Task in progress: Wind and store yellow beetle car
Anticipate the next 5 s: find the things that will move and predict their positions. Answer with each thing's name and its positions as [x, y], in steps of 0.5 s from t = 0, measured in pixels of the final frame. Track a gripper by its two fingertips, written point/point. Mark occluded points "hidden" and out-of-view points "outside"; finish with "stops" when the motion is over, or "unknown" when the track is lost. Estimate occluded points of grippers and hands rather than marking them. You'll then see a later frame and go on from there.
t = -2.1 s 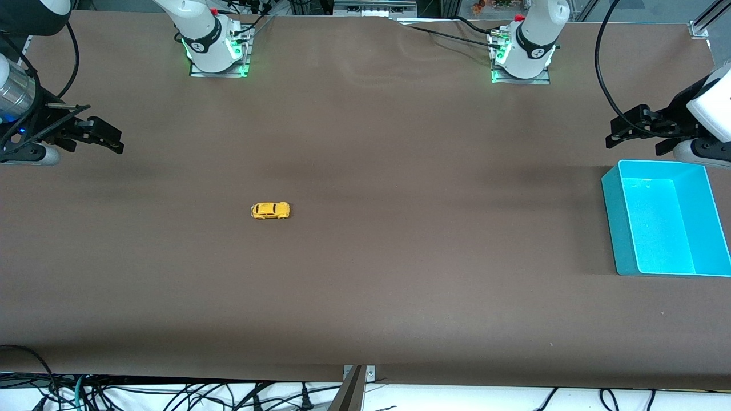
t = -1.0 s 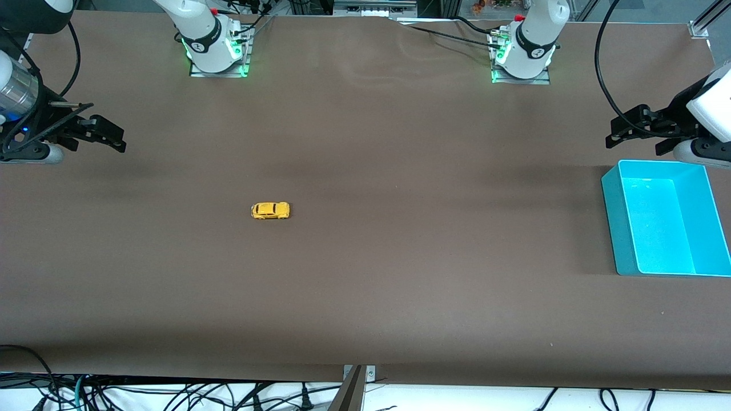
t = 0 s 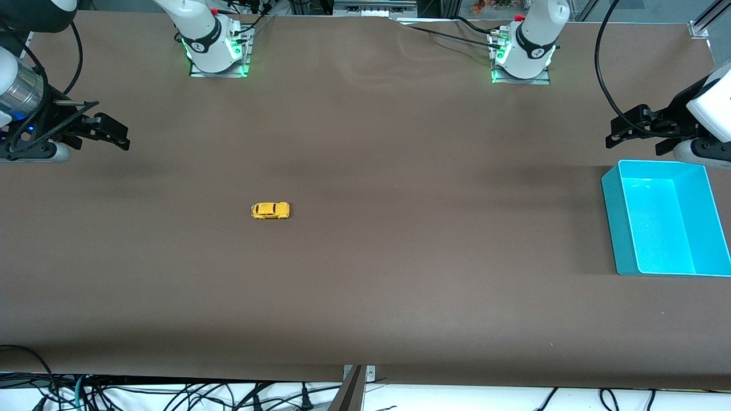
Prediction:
yellow beetle toy car: [271, 210] [271, 210] [271, 210] [271, 210] [271, 210] [271, 210] [271, 210] [271, 210] [271, 210] [263, 209] [245, 209]
robot's left gripper: [609, 143]/[655, 150] [609, 143]/[655, 150] [609, 143]/[654, 150] [608, 145]/[653, 151] [609, 151]/[653, 156] [609, 151]/[653, 157] [603, 152]/[646, 158] [591, 154]/[633, 164] [588, 150]/[625, 170] [593, 149]/[625, 178] [593, 159]/[615, 192]
robot's right gripper: [82, 146]/[126, 146] [82, 145]/[126, 146] [97, 140]/[139, 138] [165, 161]/[199, 142] [214, 191]/[233, 163] [245, 212]/[251, 183] [269, 215]/[271, 187] [267, 220]/[269, 193] [269, 217]/[270, 202] [269, 216]/[270, 203] [243, 217]/[245, 203]

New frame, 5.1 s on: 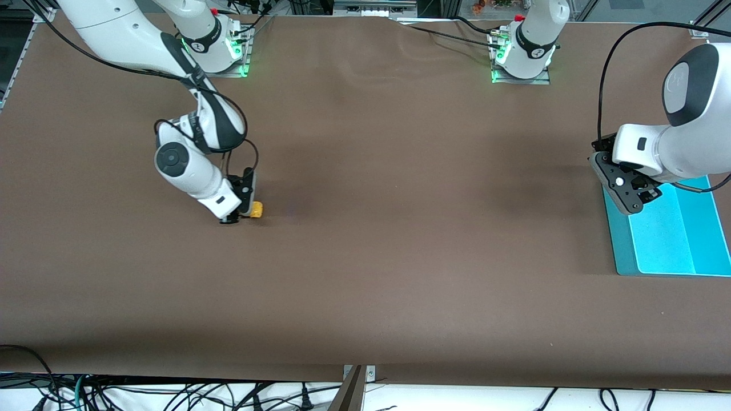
yellow beetle toy car: [243, 209] [216, 209] [198, 209] [197, 209] [232, 211] [357, 225] [521, 246] [596, 256] stops
robot's left gripper: [593, 159]/[615, 192] [589, 165]/[605, 199] [586, 171]/[596, 206] [578, 174]/[582, 209] [575, 174]/[580, 208] [576, 174]/[580, 208] [572, 186]/[576, 217] [582, 198]/[586, 228] [594, 210]/[600, 241] [596, 227]/[604, 257] [593, 233]/[599, 262]
robot's right gripper: [239, 217]/[241, 203] [213, 217]/[214, 203] [194, 217]/[196, 204] [189, 216]/[190, 198] [181, 215]/[183, 186] [172, 227]/[181, 196] [172, 235]/[193, 206] [150, 248]/[176, 219] [98, 248]/[132, 219] [82, 204]/[124, 185] [77, 154]/[121, 150]

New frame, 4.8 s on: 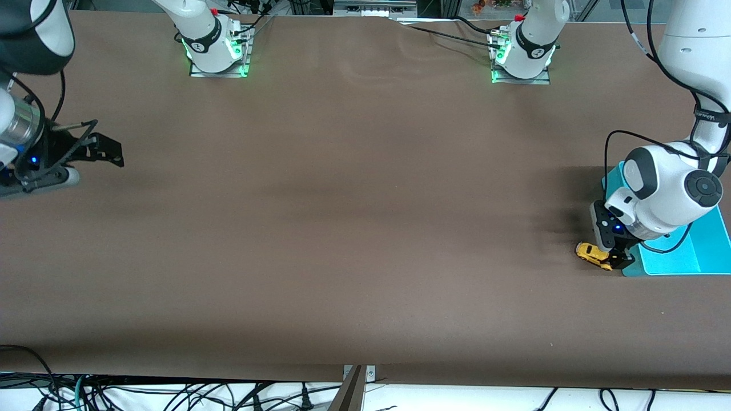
yellow beetle toy car: [595, 256] [595, 256] [595, 255] [596, 253] [598, 251] [619, 234] [646, 219] [669, 206] [652, 212] stops
robot's left gripper: [597, 232]/[604, 262] [594, 232]/[600, 261] [595, 235]/[600, 263] [595, 245]/[598, 259] [596, 245]/[599, 259] [608, 234]/[610, 249] [655, 208]/[658, 224] [668, 199]/[670, 214] [652, 207]/[653, 221] [644, 209]/[646, 223] [654, 199]/[658, 228]
robot's right gripper: [76, 174]/[120, 164] [71, 150]/[114, 148] [69, 149]/[111, 153] [59, 148]/[102, 152] stops

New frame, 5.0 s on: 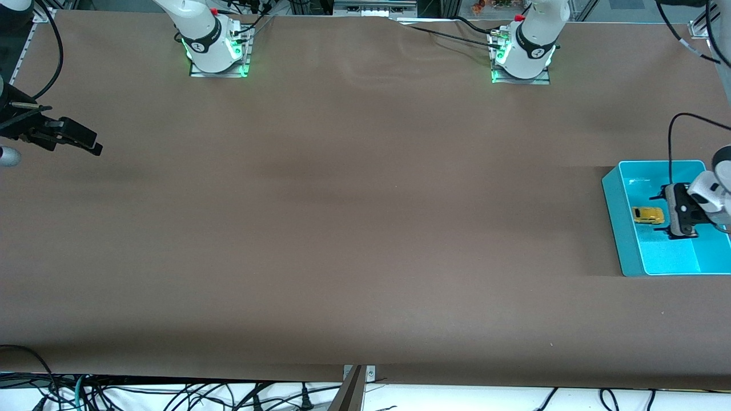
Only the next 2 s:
robot's left gripper: [653, 200]/[657, 228] [657, 182]/[672, 214] [628, 170]/[661, 193] [595, 142]/[638, 148] [620, 135]/[667, 138]

